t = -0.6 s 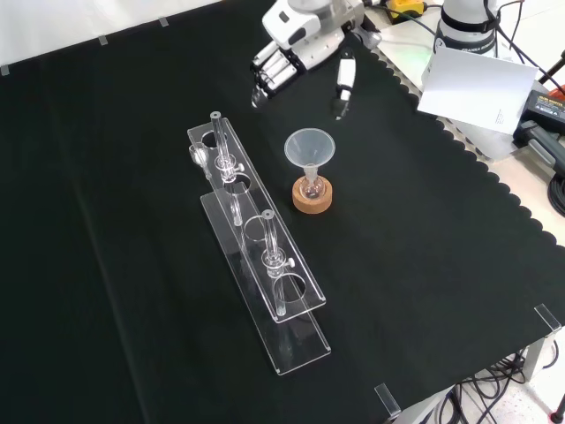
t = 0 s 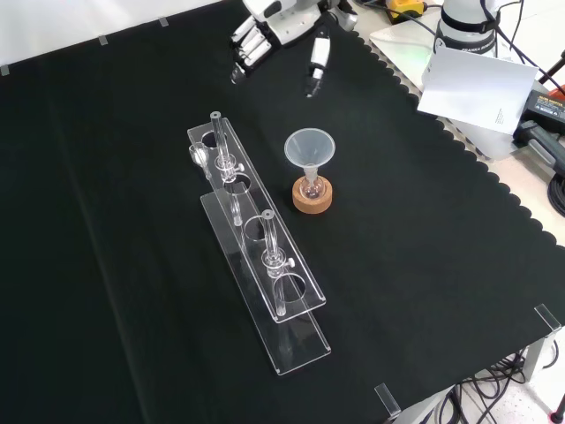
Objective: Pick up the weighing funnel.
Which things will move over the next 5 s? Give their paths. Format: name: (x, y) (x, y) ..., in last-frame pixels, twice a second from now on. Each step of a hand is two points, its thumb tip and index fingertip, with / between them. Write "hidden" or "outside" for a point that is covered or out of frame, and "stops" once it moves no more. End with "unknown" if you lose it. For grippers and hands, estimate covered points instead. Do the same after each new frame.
white five-fingered robot hand: (310, 95)/(235, 82) (285, 98)/(215, 87) (260, 101)/(195, 92) (242, 108)/(182, 103) (235, 123)/(177, 122) (228, 138)/(173, 142) (224, 146)/(170, 152) (222, 149)/(169, 155) (220, 152)/(167, 159) (216, 154)/(166, 161) (212, 155)/(166, 162)

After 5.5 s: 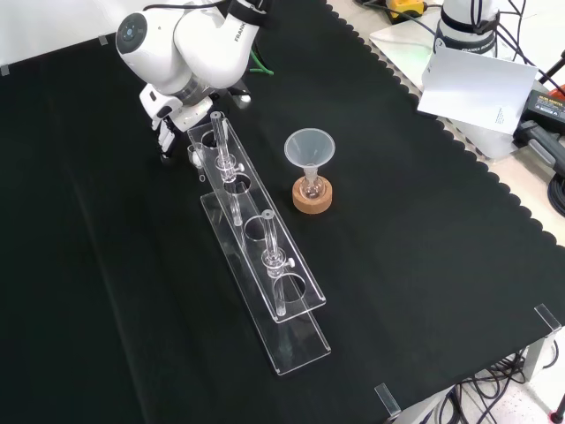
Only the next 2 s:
clear glass weighing funnel: (197, 159) (196, 159) (195, 149) (196, 132) (207, 114)
white five-fingered robot hand: (207, 155)/(166, 163) (205, 156)/(178, 162) (206, 147)/(184, 148) (207, 129)/(185, 130) (218, 112)/(196, 110)

